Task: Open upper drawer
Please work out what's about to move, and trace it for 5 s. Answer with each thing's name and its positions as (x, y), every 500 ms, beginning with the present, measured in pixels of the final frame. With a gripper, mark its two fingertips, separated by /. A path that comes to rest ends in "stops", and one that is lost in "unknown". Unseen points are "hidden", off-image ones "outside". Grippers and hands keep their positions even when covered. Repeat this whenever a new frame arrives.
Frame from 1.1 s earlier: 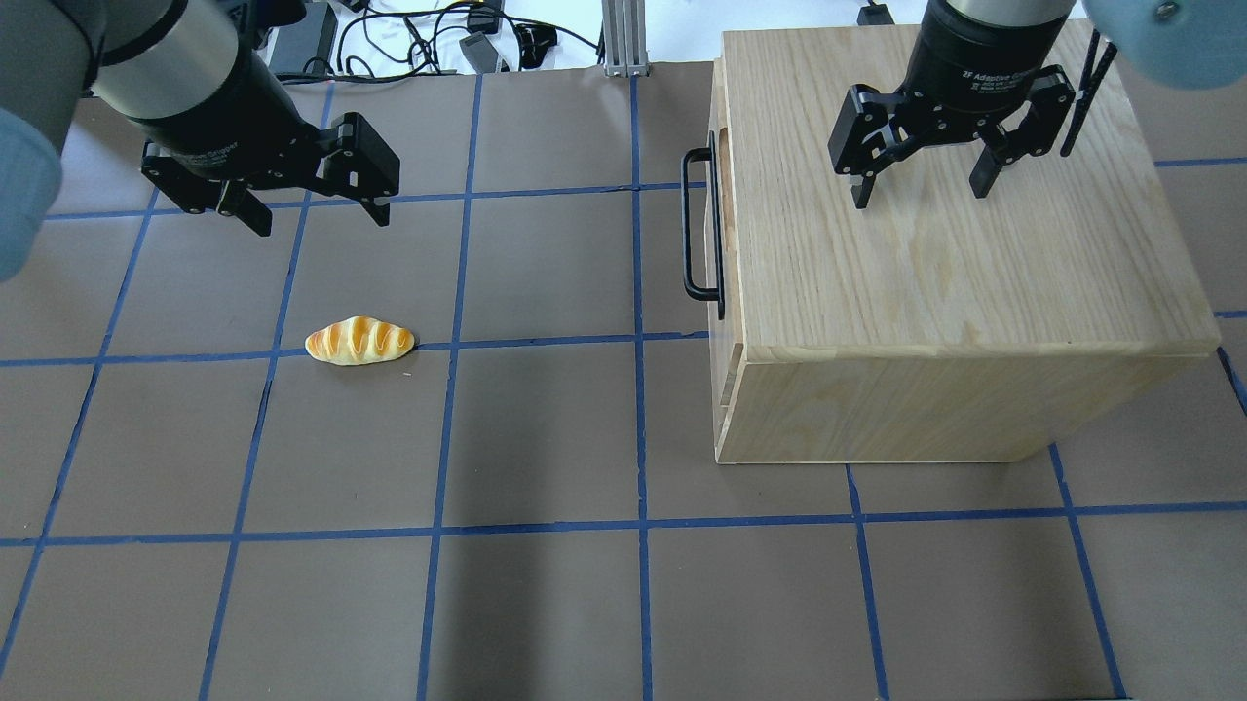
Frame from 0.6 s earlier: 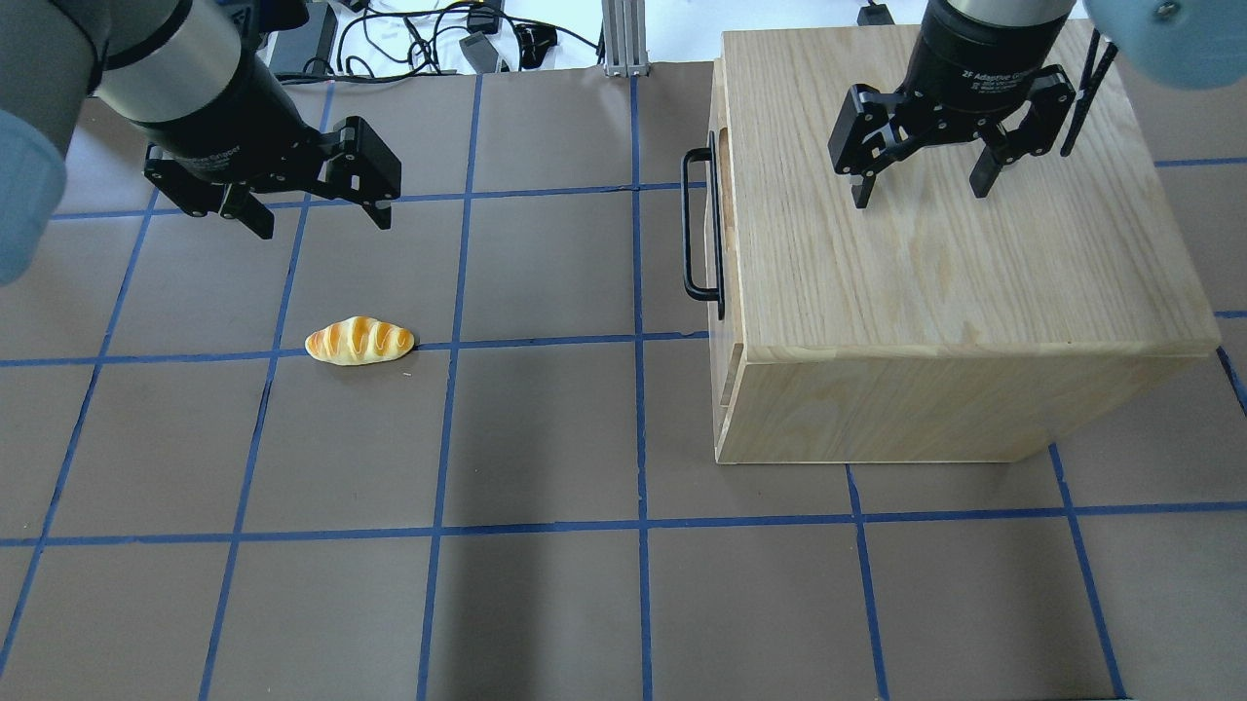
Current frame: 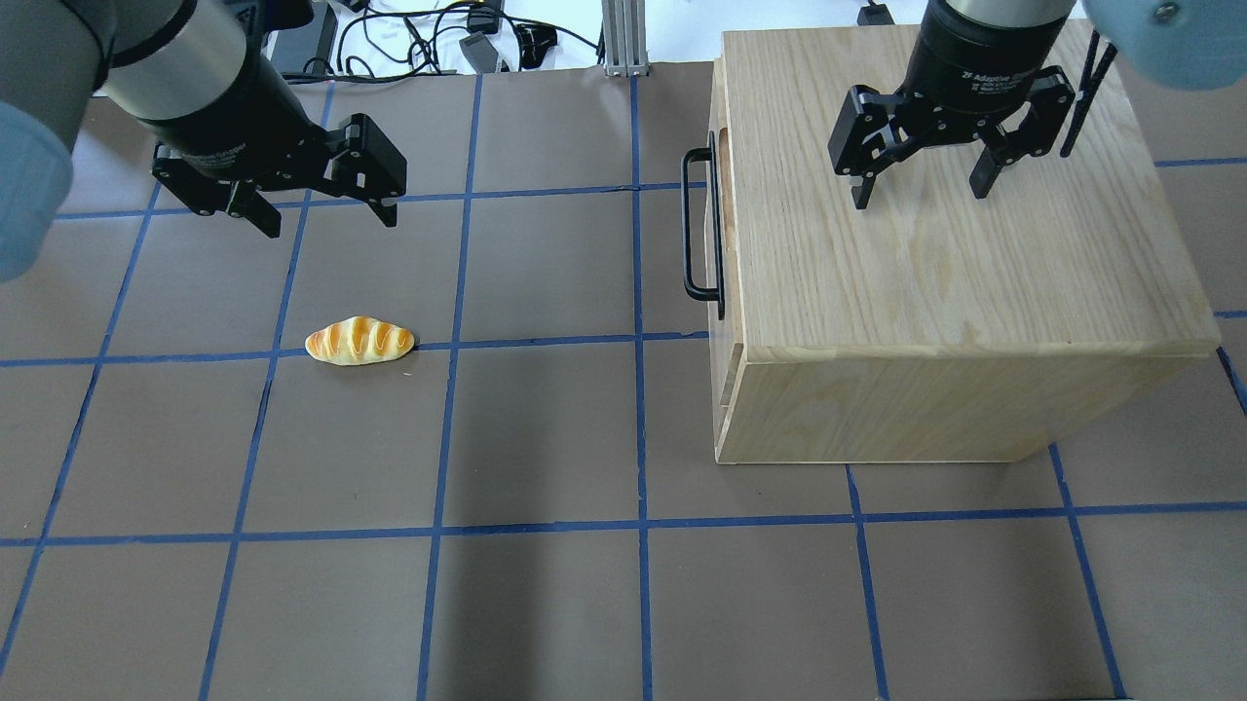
wooden upper drawer with black handle: (873, 232) (873, 232) (873, 232) (873, 232) (865, 232) (842, 232) (745, 233) (684, 234) (649, 235) (618, 236) (618, 236)
left gripper: (275, 236)/(392, 226) (382, 236)/(491, 222) (498, 236)/(599, 220) (589, 241)/(684, 223) (606, 245)/(696, 229) (575, 243)/(661, 232) (481, 241)/(567, 228) (410, 235)/(500, 222) (357, 226)/(454, 215) (305, 219)/(409, 209) (261, 226)/(376, 216)

